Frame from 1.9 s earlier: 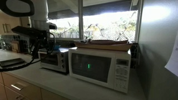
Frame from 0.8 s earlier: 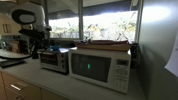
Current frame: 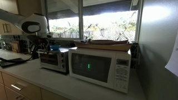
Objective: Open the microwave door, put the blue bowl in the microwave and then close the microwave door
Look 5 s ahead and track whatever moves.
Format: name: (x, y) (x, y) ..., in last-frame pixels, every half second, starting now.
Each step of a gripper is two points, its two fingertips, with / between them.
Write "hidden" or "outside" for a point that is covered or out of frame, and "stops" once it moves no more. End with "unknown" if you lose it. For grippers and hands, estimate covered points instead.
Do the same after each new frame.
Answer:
glass toaster oven door: (49, 59) (49, 59) (49, 59) (49, 59) (48, 60) (45, 62) (44, 64) (43, 65) (43, 66) (43, 69) (42, 71)
gripper: (48, 54)/(44, 50) (51, 55)/(47, 51) (52, 57)/(48, 53) (52, 57)/(48, 53) (49, 59)/(46, 55) (47, 65)/(44, 61) (46, 69)/(43, 65) (44, 72)/(41, 67) (45, 73)/(41, 68) (43, 74)/(40, 70) (45, 72)/(42, 67)

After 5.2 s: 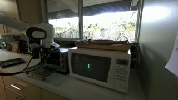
blue bowl: (55, 47) (55, 47) (55, 47) (55, 47) (56, 47) (56, 46) (52, 46) (41, 52) (39, 57) (42, 60) (46, 58)
gripper: (47, 68)/(44, 63) (48, 62)/(45, 57) (50, 55)/(50, 50) (51, 50)/(53, 46) (55, 50)/(56, 46) (56, 49)/(56, 48) (51, 49)/(51, 49) (40, 54)/(40, 54) (37, 62)/(37, 62) (41, 63)/(41, 63) (44, 61)/(44, 61)

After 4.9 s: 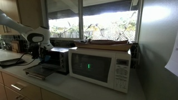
blue bowl: (45, 58) (48, 58) (51, 57) stops
gripper: (43, 61)/(44, 61) (46, 60)/(46, 60) (48, 60)/(48, 60) (49, 59)/(49, 59) (48, 59)/(49, 59) (49, 59)/(49, 59) (47, 62)/(49, 59) (45, 64)/(49, 58) (46, 63)/(49, 57) (48, 61)/(49, 54) (49, 60)/(49, 53)

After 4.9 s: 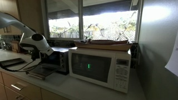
glass toaster oven door: (42, 70) (42, 70) (42, 70) (42, 70) (42, 70) (42, 70) (42, 70) (43, 68) (44, 64) (45, 62) (46, 61)
gripper: (49, 60)/(49, 53) (50, 59)/(48, 53) (50, 62)/(48, 55) (50, 67)/(47, 60) (47, 75)/(45, 67) (46, 78)/(45, 70) (45, 78)/(45, 69) (46, 73)/(48, 64) (49, 66)/(51, 57) (50, 62)/(51, 53) (50, 59)/(51, 51)

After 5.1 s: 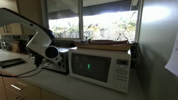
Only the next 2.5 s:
glass toaster oven door: (46, 61) (47, 60) (48, 60) stops
gripper: (50, 59)/(51, 50) (51, 57)/(51, 49) (51, 56)/(52, 48) (51, 56)/(51, 47) (49, 55)/(48, 47) (47, 51)/(44, 44)

